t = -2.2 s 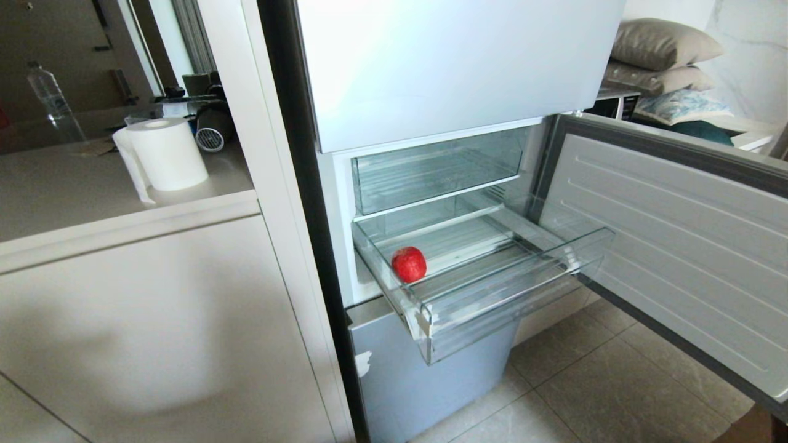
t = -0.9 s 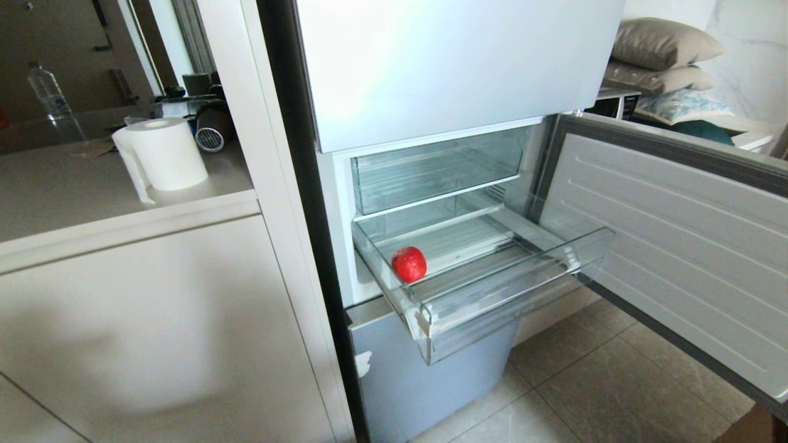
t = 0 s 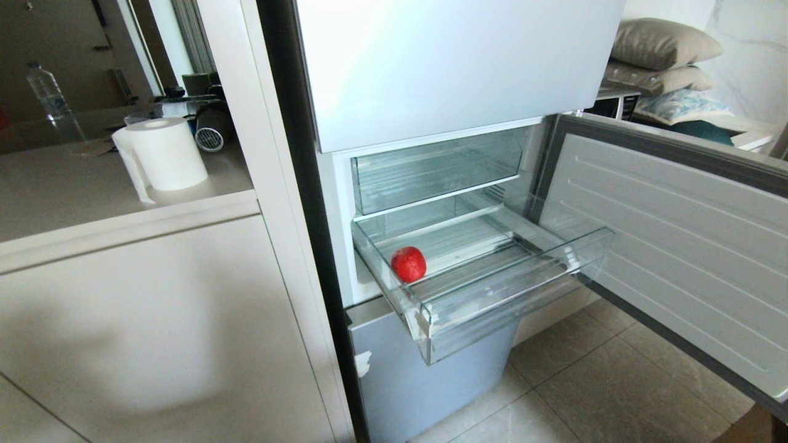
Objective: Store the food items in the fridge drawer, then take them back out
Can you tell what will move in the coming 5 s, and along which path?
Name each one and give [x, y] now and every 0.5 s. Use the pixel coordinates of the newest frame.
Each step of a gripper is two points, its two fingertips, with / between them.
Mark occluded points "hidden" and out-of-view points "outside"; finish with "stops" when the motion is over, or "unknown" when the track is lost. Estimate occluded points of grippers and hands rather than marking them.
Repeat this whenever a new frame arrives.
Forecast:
red apple: [409, 265] [409, 265] [435, 265] [527, 278] [564, 285] [585, 290] stops
clear plastic fridge drawer: [474, 267] [474, 267] [504, 270] [621, 293] [665, 303] [688, 310] stops
robot's right gripper: outside outside outside outside outside [744, 293]/[746, 294] [637, 266]/[664, 270] [597, 275]/[644, 281] [572, 271]/[620, 280] [565, 277]/[613, 288] [567, 282]/[617, 293]

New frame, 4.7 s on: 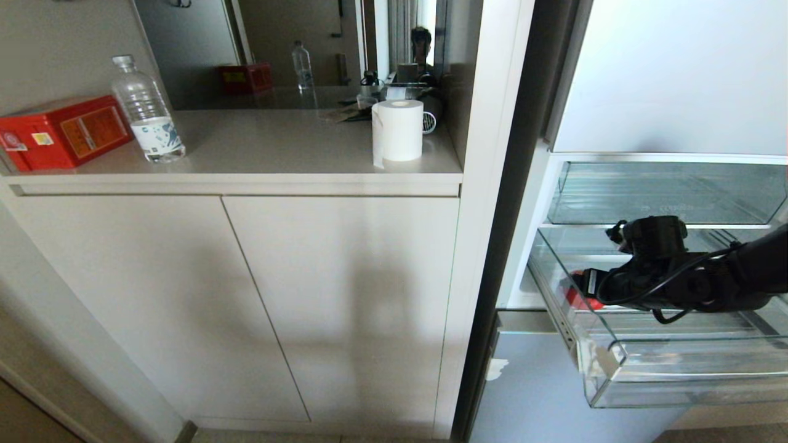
red apple: [586, 290] [586, 290] [587, 290] [588, 289] [611, 282] [649, 272] hidden hidden hidden hidden hidden
clear plastic fridge drawer: [689, 310] [689, 310] [689, 310] [689, 310] [689, 310] [689, 310] [680, 308] [645, 298] [610, 289] [566, 280] [512, 272]
robot's right gripper: [565, 280]/[613, 291] [569, 281]/[619, 293] [566, 281]/[615, 292] [571, 281]/[607, 290] [590, 274]/[629, 283] [659, 251]/[711, 263] outside outside stops

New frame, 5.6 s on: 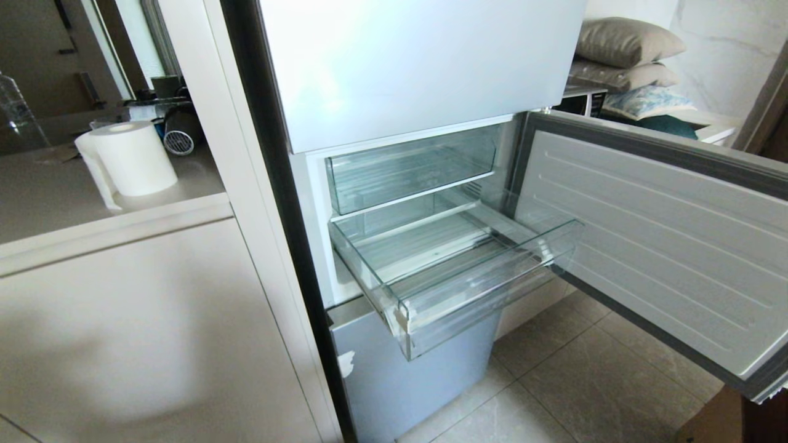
clear plastic fridge drawer: [447, 262] [447, 262] [447, 262] [447, 262] [447, 262] [447, 262] [447, 262] [447, 262] [447, 262] [445, 261] [423, 238]
robot's right gripper: outside outside outside outside outside outside outside [687, 341]/[688, 341] [589, 342]/[590, 342] [524, 302]/[525, 302] [469, 238]/[470, 238]

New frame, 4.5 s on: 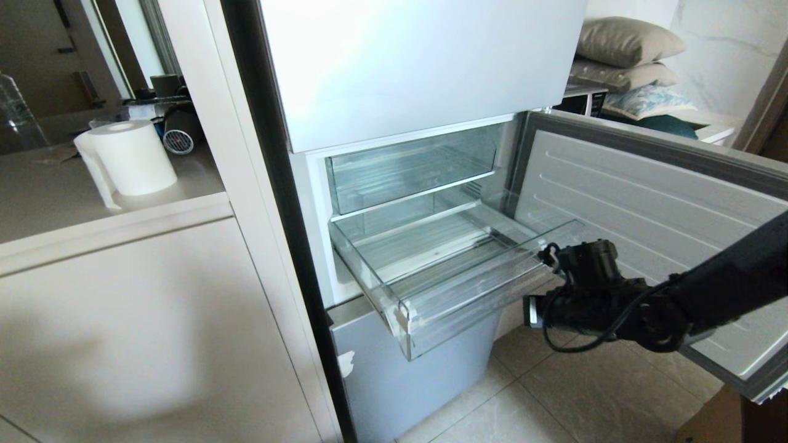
clear plastic fridge drawer: [447, 262] [424, 240] [413, 228] stops
robot's right gripper: [528, 305]/[529, 305] [473, 241]/[474, 241] [474, 253]/[475, 253] [466, 250]/[466, 250] [450, 250]/[451, 250] [434, 237]/[435, 237] [411, 245]/[412, 245] [387, 241]/[388, 241] [381, 251]/[382, 250] [439, 247]/[441, 247] [710, 223]/[712, 223]

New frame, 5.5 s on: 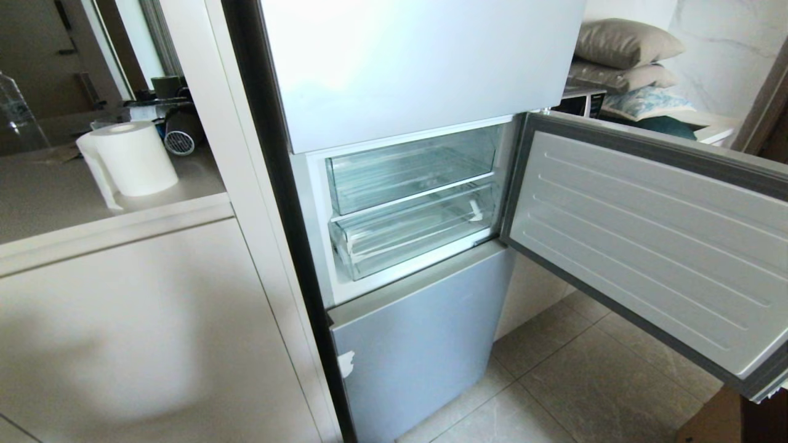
robot's left gripper: outside outside outside outside [27, 409]/[30, 411] [222, 316]/[224, 317] [316, 302]/[318, 303] [347, 268]/[349, 269] [369, 259]/[370, 260] [381, 260]/[383, 260] [387, 255]/[388, 256]

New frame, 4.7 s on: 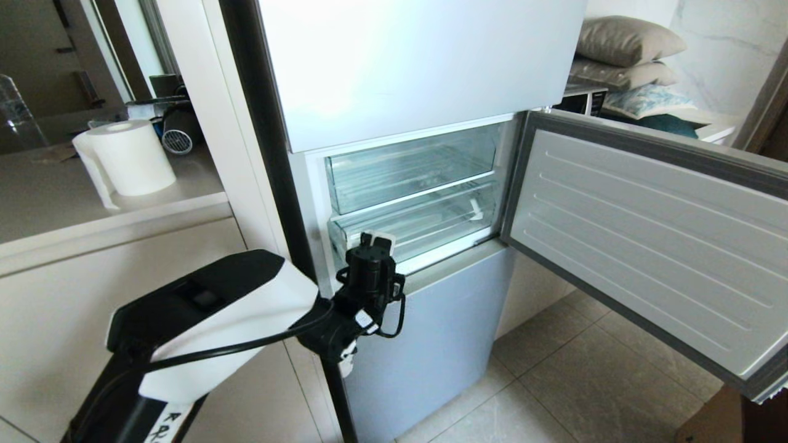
robot's left gripper: [384, 263]/[386, 263] [385, 250]/[387, 250] [373, 242]/[375, 242] [381, 239]/[382, 239] [371, 214]/[373, 215] [119, 171]/[123, 171] [1, 410]/[5, 410] outside stops

